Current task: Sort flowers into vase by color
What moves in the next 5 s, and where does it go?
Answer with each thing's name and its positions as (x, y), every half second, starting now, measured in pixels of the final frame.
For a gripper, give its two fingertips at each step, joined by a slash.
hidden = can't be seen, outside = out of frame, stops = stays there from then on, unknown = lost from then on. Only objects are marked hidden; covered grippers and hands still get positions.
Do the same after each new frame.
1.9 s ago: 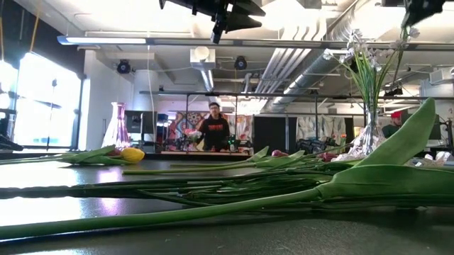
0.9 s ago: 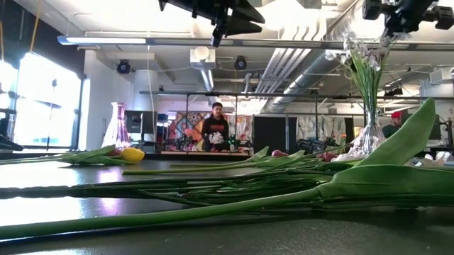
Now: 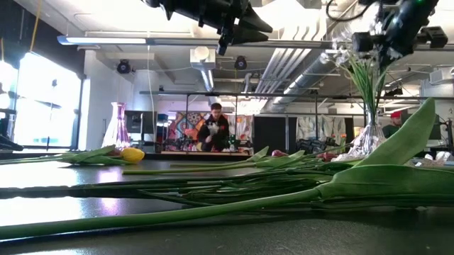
white flower bunch: (380, 86) (382, 89) (381, 87) (383, 83) (384, 78) (383, 78) (388, 78) (393, 75) stops
left gripper: (268, 38)/(273, 30) (268, 38)/(273, 30) (268, 40)/(273, 31) (269, 40)/(274, 32) (267, 43)/(272, 35) (266, 47)/(270, 38) (266, 47)/(270, 37) (267, 45)/(271, 35) (252, 71)/(258, 63) (235, 110)/(240, 103) (229, 128)/(235, 120)
right gripper: (379, 69)/(384, 70) (374, 79)/(379, 80) (369, 67)/(378, 68) (370, 59)/(388, 62) (372, 49)/(392, 54) (373, 48)/(393, 52) outside outside outside outside outside

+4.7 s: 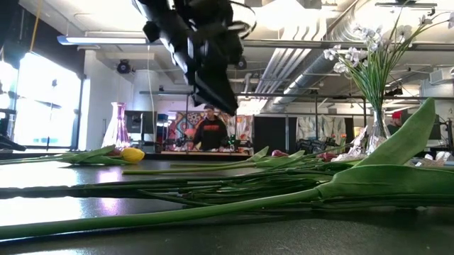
white flower bunch: (255, 181) (255, 181) (256, 182) (257, 182) (258, 181) (265, 173) (284, 153) (304, 87) (306, 32) (284, 11) hidden
yellow tulip with broad leaves: (319, 188) (319, 188) (320, 189) (321, 188) (322, 187) (326, 179) (336, 158) (347, 165) (351, 177) stops
left gripper: (233, 115)/(238, 108) (226, 137)/(232, 129) (220, 165)/(219, 158) (230, 171)/(224, 161) (240, 160)/(242, 149) (231, 177)/(227, 174) (235, 158)/(230, 156) (251, 95)/(247, 93) (274, 33)/(271, 29) (277, 8)/(274, 5) outside

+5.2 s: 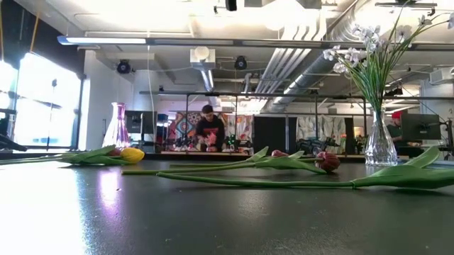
white flower bunch: (393, 72) (393, 72) (393, 72) (393, 72) (393, 72) (393, 72) (393, 72) (391, 78) (388, 83) (384, 85) (381, 84)
white flower bunch: hidden hidden hidden hidden (362, 17) (362, 22) (360, 33) (364, 49) (367, 56) stops
left gripper: outside outside outside (265, 0)/(265, 0) (266, 0)/(266, 0) (267, 2)/(268, 0) (267, 3)/(268, 0) (266, 4)/(268, 0) (263, 13)/(265, 4) (259, 27)/(262, 11) (285, 70)/(293, 58)
right gripper: outside outside outside outside (350, 22)/(354, 25) (351, 27)/(355, 29) (353, 39)/(357, 41) (360, 53)/(363, 55) (366, 57)/(370, 60) (371, 57)/(374, 60) (367, 55)/(371, 57)

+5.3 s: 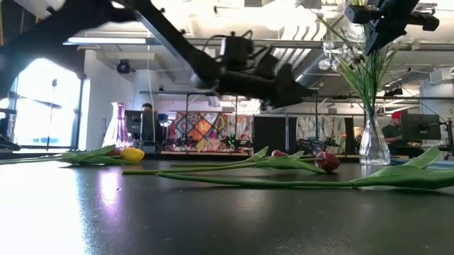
white flower bunch: (378, 84) (368, 83) (370, 85) (372, 85) (374, 85) (377, 83) stops
white flower bunch: (362, 58) (362, 54) (364, 57) (363, 67) (362, 75) stops
left gripper: (305, 101)/(316, 92) (332, 96)/(345, 86) (332, 101)/(345, 95) (337, 102)/(348, 96) (337, 101)/(347, 94) (317, 90)/(328, 82) (287, 89)/(300, 79) (271, 116)/(285, 108) (258, 144)/(271, 144) (247, 158)/(256, 159) (244, 162)/(253, 163)
right gripper: (364, 54)/(368, 55) (374, 57)/(378, 59) (370, 57)/(375, 59) (367, 76)/(372, 77) (364, 88)/(371, 88) (361, 64)/(376, 63) (361, 18)/(374, 23) (342, 17)/(352, 28) (319, 18)/(329, 34) stops

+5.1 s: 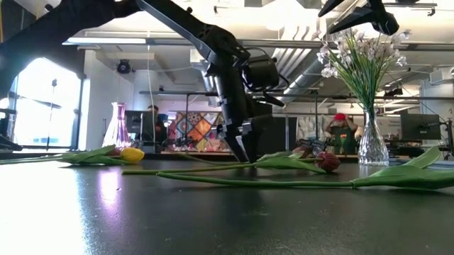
dark red tulip: (257, 159) (260, 159) (257, 111) (218, 57) (165, 38) (146, 41) (131, 47) (132, 60) (133, 74) (132, 86) (130, 98)
left gripper: (245, 163)/(253, 164) (248, 163)/(253, 164) (258, 113)/(262, 113) (224, 60)/(229, 57) (169, 36)/(172, 32) (152, 37)/(155, 32) (138, 40)/(140, 35) (138, 52)/(140, 44) (138, 64)/(140, 54) (141, 60)/(146, 51) (145, 55)/(152, 47)

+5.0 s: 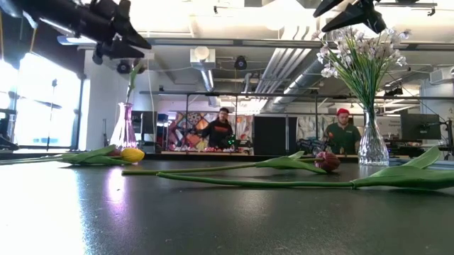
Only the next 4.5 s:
dark red tulip: (74, 155) (74, 155) (74, 155) (79, 154) (88, 153) (96, 152) (96, 153) (96, 154) (102, 132) (111, 100)
yellow tulip: (91, 158) (91, 158) (91, 158) (96, 159) (104, 160) (111, 161) stops
left gripper: (145, 55)/(152, 47) (122, 93)/(128, 84) (104, 130)/(112, 126) (102, 144)/(112, 143) (110, 144)/(120, 142) (121, 145)/(129, 141) (132, 151)/(138, 148) (135, 154)/(140, 151) (146, 124)/(151, 122) (160, 86)/(165, 83)
right gripper: (313, 16)/(321, 30) (313, 24)/(321, 38) (307, 31)/(316, 44) (302, 33)/(311, 47) (300, 33)/(309, 47) (297, 32)/(307, 47) stops

